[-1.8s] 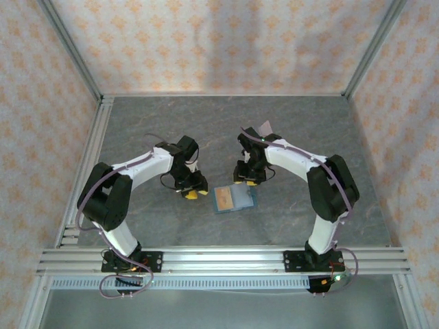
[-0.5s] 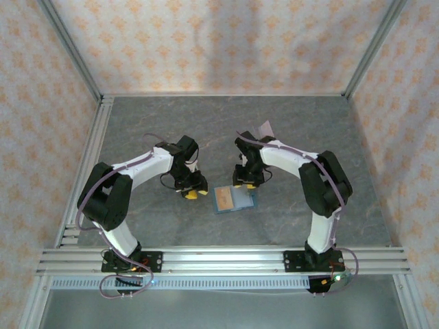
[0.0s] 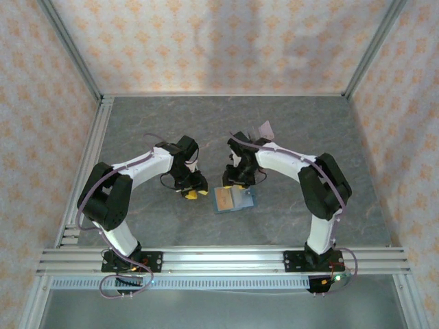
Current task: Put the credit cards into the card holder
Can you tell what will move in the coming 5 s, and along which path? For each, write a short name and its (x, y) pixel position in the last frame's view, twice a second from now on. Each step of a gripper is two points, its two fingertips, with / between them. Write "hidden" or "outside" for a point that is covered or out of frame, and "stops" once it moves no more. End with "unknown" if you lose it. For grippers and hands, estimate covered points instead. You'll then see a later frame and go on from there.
red credit card: (259, 162) (259, 162) (259, 162) (259, 162) (259, 162) (259, 162) (257, 155) (250, 161) (243, 170) (236, 180) (232, 185)
robot's left gripper: (197, 196)/(205, 194) (191, 195)/(200, 192) (191, 194)/(201, 190) (200, 199)/(211, 196) (202, 198)/(213, 195) (199, 196)/(219, 191) (202, 193)/(220, 188) (211, 192)/(224, 189) (210, 194)/(220, 192) stops
robot's right gripper: (226, 187)/(235, 188) (210, 188)/(219, 190) (214, 183)/(223, 185) (235, 167)/(241, 168) (251, 157)/(260, 156) (254, 161)/(257, 161) (256, 159)/(257, 159) (254, 155)/(255, 155) (243, 182)/(243, 182) (237, 182)/(238, 182) (237, 186)/(237, 186)

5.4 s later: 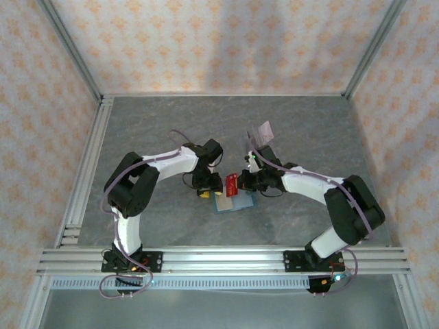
red credit card: (232, 185) (233, 185) (234, 186) (234, 193) (234, 197) (230, 198) (226, 198) (224, 198) (222, 198) (220, 198) (217, 198)
robot's left gripper: (209, 195)/(218, 194) (209, 195)/(218, 194) (209, 195)/(218, 194) (209, 195)/(218, 194) (209, 195)/(218, 194) (209, 196)/(218, 194) (209, 195)/(219, 194) (210, 193)/(210, 193) (210, 196)/(210, 196) (210, 196)/(210, 196) (206, 192)/(206, 192)
robot's right gripper: (238, 185)/(238, 185) (239, 183)/(240, 184) (240, 187)/(240, 187) (240, 192)/(240, 192) (242, 198)/(242, 198) (237, 197)/(238, 197) (233, 199)/(233, 199) (232, 198)/(232, 198) (231, 197)/(231, 197) (228, 198)/(228, 198) (223, 199)/(223, 199)

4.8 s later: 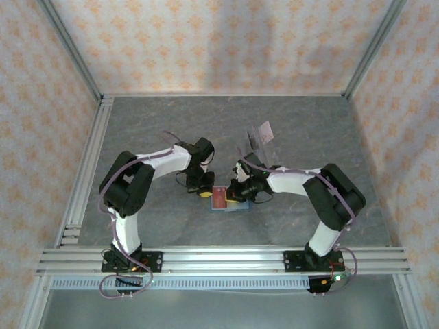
robot's right gripper: (227, 199)/(227, 199) (223, 197)/(227, 198) (225, 178)/(230, 178) (234, 188)/(240, 187) (234, 191)/(241, 190) (233, 193)/(237, 192) (234, 192)/(234, 192) (231, 191)/(231, 191) (228, 191)/(228, 191) (227, 191)/(229, 191) (220, 197)/(228, 199)

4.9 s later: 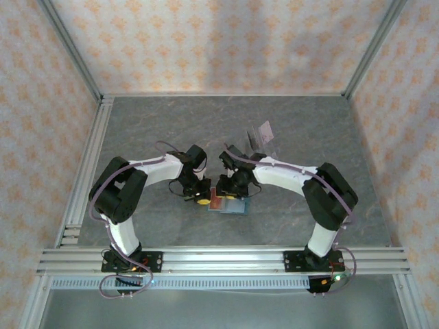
robot's left gripper: (209, 202)/(209, 202) (209, 202)/(209, 202) (209, 202)/(209, 202) (209, 202)/(209, 202) (206, 202)/(206, 202) (200, 202)/(200, 202) (193, 199)/(198, 198) (192, 190)/(202, 187) (189, 184)/(206, 178) (185, 183)/(204, 175) (184, 185)/(202, 176)
robot's right gripper: (220, 195)/(227, 196) (223, 195)/(230, 197) (226, 195)/(227, 196) (217, 191)/(221, 191) (211, 190)/(218, 191) (205, 190)/(213, 192) (197, 179)/(207, 182) (231, 138)/(239, 141) (265, 118)/(275, 122) (265, 126)/(271, 128) (266, 129)/(269, 131)

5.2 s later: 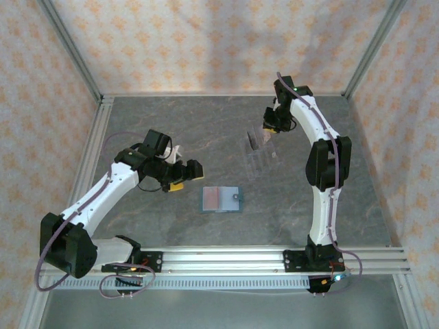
pale pink credit card: (266, 132) (265, 130) (264, 123) (249, 151) (236, 174) (230, 179) (225, 183) (223, 186) (222, 190) (222, 194) (220, 196)
robot's left gripper: (184, 185)/(202, 177) (183, 184)/(201, 176) (183, 189)/(202, 179) (187, 194)/(205, 187) (191, 198)/(207, 195) stops
robot's right gripper: (266, 130)/(269, 131) (268, 124)/(269, 124) (266, 119)/(266, 119) (252, 156)/(253, 156) (240, 174)/(240, 174) (236, 175)/(236, 175) (231, 182)/(231, 182) (226, 187)/(226, 187) (225, 188)/(225, 188) (227, 195)/(227, 195) (226, 196)/(226, 196)

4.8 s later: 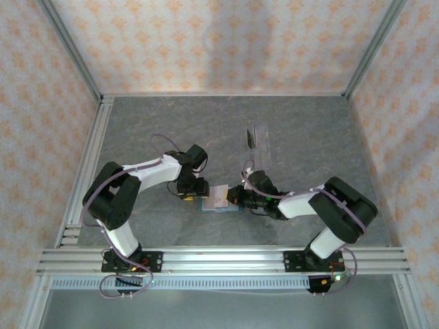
pale pink credit card: (221, 196) (219, 197) (217, 198) (213, 198) (211, 198) stops
robot's left gripper: (193, 198)/(205, 197) (193, 198)/(205, 197) (193, 198)/(205, 197) (193, 198)/(205, 197) (192, 190)/(199, 188) (197, 195)/(197, 195) stops
robot's right gripper: (226, 195)/(226, 195) (226, 197)/(226, 197) (222, 197)/(222, 197) (217, 197)/(217, 197) (216, 197)/(216, 197) (214, 197)/(214, 197) (210, 197)/(213, 198) (208, 194)/(216, 196) (213, 195)/(214, 195) stops

